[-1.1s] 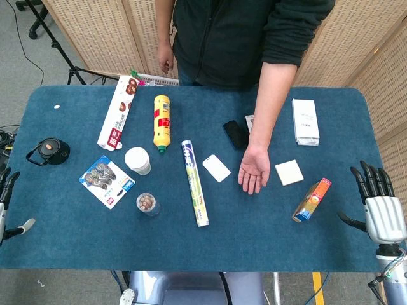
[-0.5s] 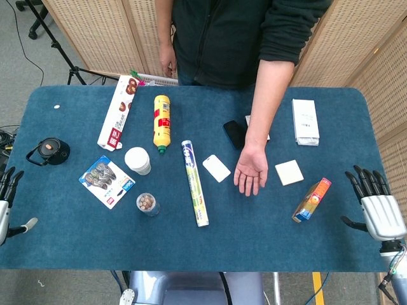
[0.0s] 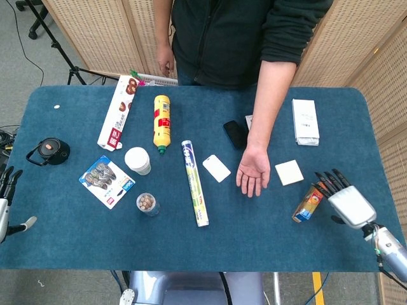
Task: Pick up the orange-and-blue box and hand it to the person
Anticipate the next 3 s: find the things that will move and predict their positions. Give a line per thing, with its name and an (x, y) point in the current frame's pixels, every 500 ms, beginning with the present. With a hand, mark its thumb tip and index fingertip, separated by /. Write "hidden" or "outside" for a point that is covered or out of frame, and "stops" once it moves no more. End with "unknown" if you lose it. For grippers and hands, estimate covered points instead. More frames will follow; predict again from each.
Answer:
orange-and-blue box: (312, 200) (305, 202) (301, 200) (272, 193) (262, 176) (253, 170) (258, 168)
right robot hand: (332, 217)/(313, 184) (317, 207)/(308, 191) (316, 203)/(309, 190) (288, 196)/(282, 180) (271, 178)/(266, 161) (251, 181)/(243, 133) (279, 182)/(275, 133)
human hand on the right: (265, 187)/(258, 196) (264, 187)/(257, 195) (263, 186)/(256, 195) (265, 186)/(258, 194) (263, 186)/(255, 194) (259, 180)/(252, 189) (263, 177)/(256, 186)

